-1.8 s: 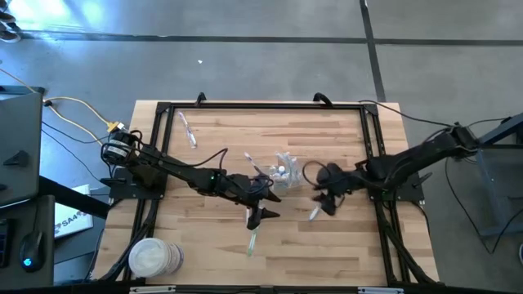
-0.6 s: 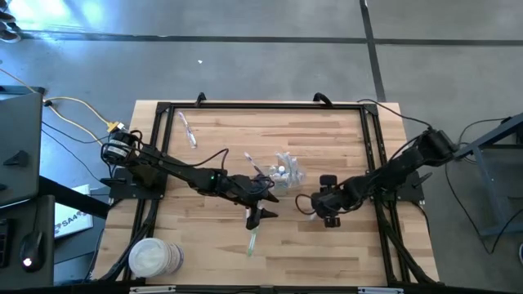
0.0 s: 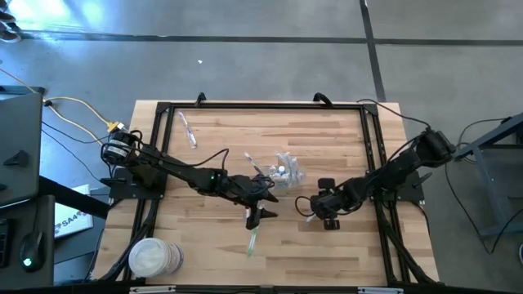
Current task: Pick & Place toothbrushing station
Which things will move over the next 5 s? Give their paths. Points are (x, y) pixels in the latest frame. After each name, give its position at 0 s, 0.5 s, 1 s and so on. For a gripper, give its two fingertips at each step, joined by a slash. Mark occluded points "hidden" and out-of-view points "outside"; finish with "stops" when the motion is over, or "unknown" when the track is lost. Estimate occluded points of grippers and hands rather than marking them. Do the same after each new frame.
blue wrapped toothbrush: (319, 204) (316, 204) hidden hidden hidden (287, 223) (283, 210) (283, 210) (285, 211) (287, 212) (291, 214)
robot's left gripper: (278, 202)/(277, 216) (277, 202)/(277, 216) (277, 202)/(277, 215) (276, 208)/(277, 220) (278, 210)/(278, 221) (278, 210)/(279, 221) (279, 210)/(280, 221) (283, 212)/(282, 223) (282, 217)/(282, 219) (281, 217)/(281, 219) (287, 206)/(286, 209)
robot's right gripper: (318, 211)/(318, 204) (318, 208)/(318, 206) (320, 214)/(320, 214) (304, 223)/(304, 223) (295, 220)/(295, 220) (290, 219)/(290, 218) (286, 206)/(286, 206) (286, 207)/(286, 207) (286, 210)/(285, 207) (289, 214)/(289, 208) (310, 243)/(310, 237)

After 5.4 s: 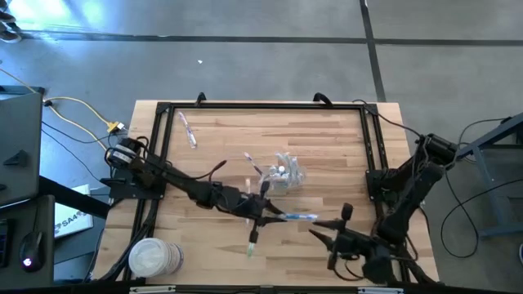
blue wrapped toothbrush: (295, 216) (295, 216) (293, 216) (293, 218) (300, 216) (307, 214) (313, 209) (313, 189) (307, 175) (303, 163) (303, 163)
robot's left gripper: (289, 216)/(288, 219) (288, 214)/(287, 217) (287, 215)/(287, 218) (287, 215)/(287, 218) (287, 213)/(286, 219) (286, 201)/(286, 220) (284, 199)/(284, 218) (280, 195)/(281, 214) stops
robot's right gripper: (310, 229)/(312, 223) (296, 219)/(298, 213) (294, 222)/(296, 215) (294, 222)/(295, 218) (294, 222)/(295, 221) (308, 217)/(308, 216) (313, 205)/(313, 204) (309, 182)/(309, 182) (303, 174)/(304, 173) (302, 170)/(302, 169) (301, 168)/(301, 167)

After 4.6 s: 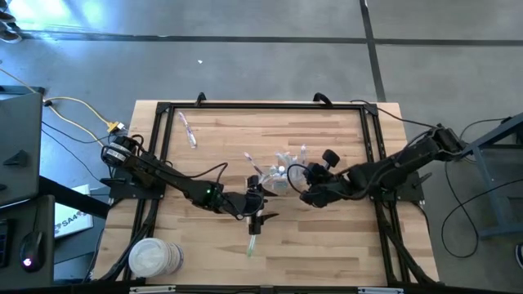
pale pink wrapped toothbrush: (248, 202) (248, 202) (248, 202) (248, 202) (248, 202) (248, 202) (248, 202) (248, 202) (241, 197) (229, 200) (234, 194)
robot's left gripper: (277, 196)/(279, 214) (277, 196)/(278, 214) (277, 196)/(278, 214) (276, 196)/(277, 214) (274, 196)/(275, 214) (252, 198)/(256, 213) (241, 192)/(252, 202) (238, 193)/(249, 201) (233, 197)/(236, 199) (230, 202)/(230, 202) (235, 198)/(235, 198)
robot's right gripper: (302, 169)/(302, 168) (301, 168)/(301, 167) (299, 169)/(299, 168) (298, 172)/(301, 168) (297, 176)/(303, 166) (306, 187)/(311, 179) (310, 204)/(312, 194) stops

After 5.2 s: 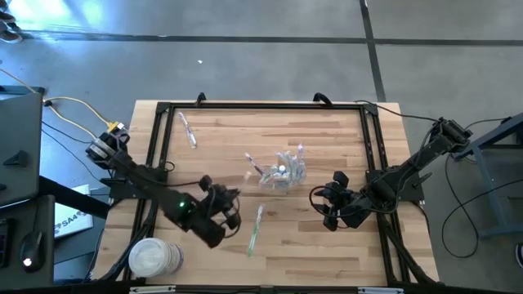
pale pink wrapped toothbrush: (239, 189) (230, 178) (255, 175) (273, 172) (262, 169) (263, 171) stops
robot's left gripper: (239, 190)/(240, 190) (233, 177)/(233, 177) (266, 189)/(267, 190) (274, 176)/(274, 176) (262, 172)/(262, 172) (264, 170)/(264, 171) (268, 169)/(268, 170) (267, 176)/(267, 177) (266, 178)/(266, 179) (265, 176)/(266, 181) (265, 173)/(267, 184)

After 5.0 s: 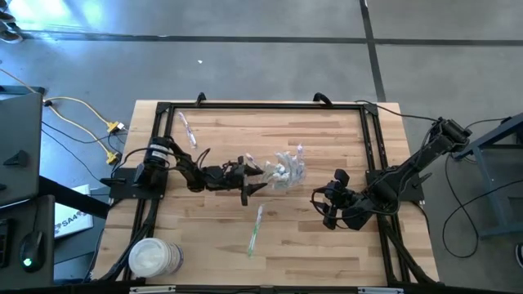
robot's left gripper: (265, 173)/(267, 184) (265, 169)/(267, 181) (257, 169)/(260, 182) (226, 154)/(234, 162) (207, 139)/(218, 143) (191, 134)/(204, 134) (194, 142)/(206, 141) (186, 141)/(198, 140) (185, 142)/(196, 139) (190, 139)/(200, 136) (191, 138)/(198, 136)

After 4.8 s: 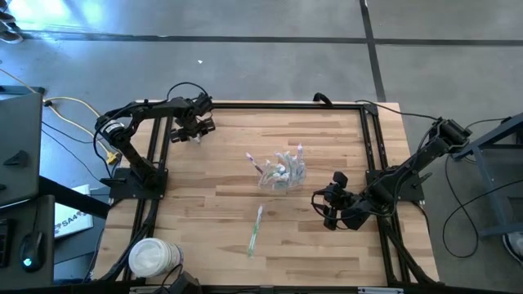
purple and white wrapped toothbrush: (192, 128) (192, 127) hidden hidden (247, 162) (266, 195) (286, 215) (292, 213) (292, 212) stops
robot's left gripper: (189, 139)/(199, 137) (193, 136)/(194, 136) (197, 141)/(197, 141) (201, 135)/(201, 135) (226, 145)/(226, 145) (260, 214)/(260, 214) (278, 226)/(278, 226) (281, 219)/(281, 219) (281, 219)/(281, 219) (282, 218)/(282, 218) (284, 213)/(284, 213)
robot's right gripper: (311, 203)/(314, 194) (311, 203)/(314, 194) (311, 203)/(314, 194) (311, 203)/(313, 194) (306, 207)/(308, 197) (301, 223)/(299, 210) (298, 215)/(296, 203) (301, 219)/(297, 206) (302, 217)/(299, 204) (300, 214)/(296, 201) (297, 215)/(293, 202)

